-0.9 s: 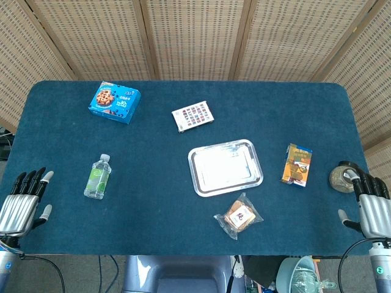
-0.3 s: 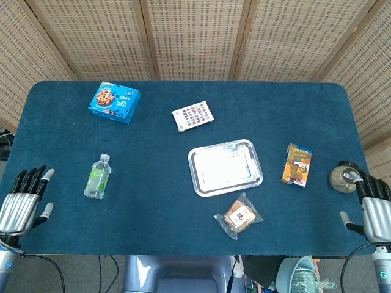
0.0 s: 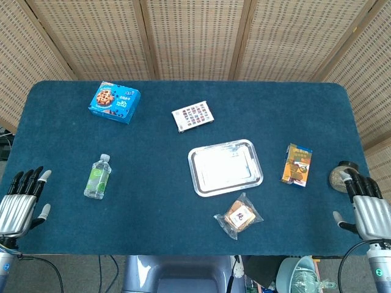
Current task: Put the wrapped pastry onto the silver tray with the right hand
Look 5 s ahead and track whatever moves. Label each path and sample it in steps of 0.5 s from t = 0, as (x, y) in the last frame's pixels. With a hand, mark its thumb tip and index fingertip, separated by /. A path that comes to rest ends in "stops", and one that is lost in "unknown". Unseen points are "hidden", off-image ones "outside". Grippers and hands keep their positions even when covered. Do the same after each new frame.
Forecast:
right robot hand: (335, 212)/(341, 172) (315, 212)/(306, 172) (296, 231)/(276, 196) (282, 250)/(251, 222) (271, 243)/(242, 215) (262, 243)/(234, 217) (252, 241)/(226, 218) (243, 237)/(214, 215) (241, 236)/(213, 214) (245, 233)/(225, 219) (247, 231)/(227, 216)

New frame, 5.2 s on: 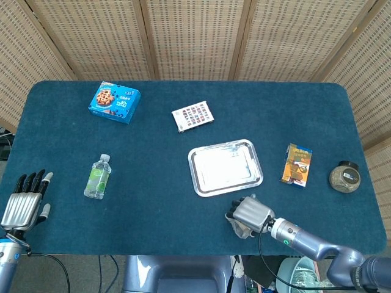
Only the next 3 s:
wrapped pastry: (245, 217) (235, 205) (230, 183) (226, 169) (225, 170) (227, 173) (229, 173)
left robot hand: (48, 204)/(52, 173) (49, 204)/(53, 172) (46, 204)/(49, 172) (43, 204)/(45, 172) (41, 204)/(42, 172) (43, 204)/(45, 172) (46, 203)/(49, 171)
right robot hand: (248, 230)/(227, 215) (240, 219)/(218, 203) (234, 196)/(214, 180) (230, 181)/(211, 164) (229, 179)/(206, 156) (237, 175)/(212, 145) (270, 170)/(252, 133)

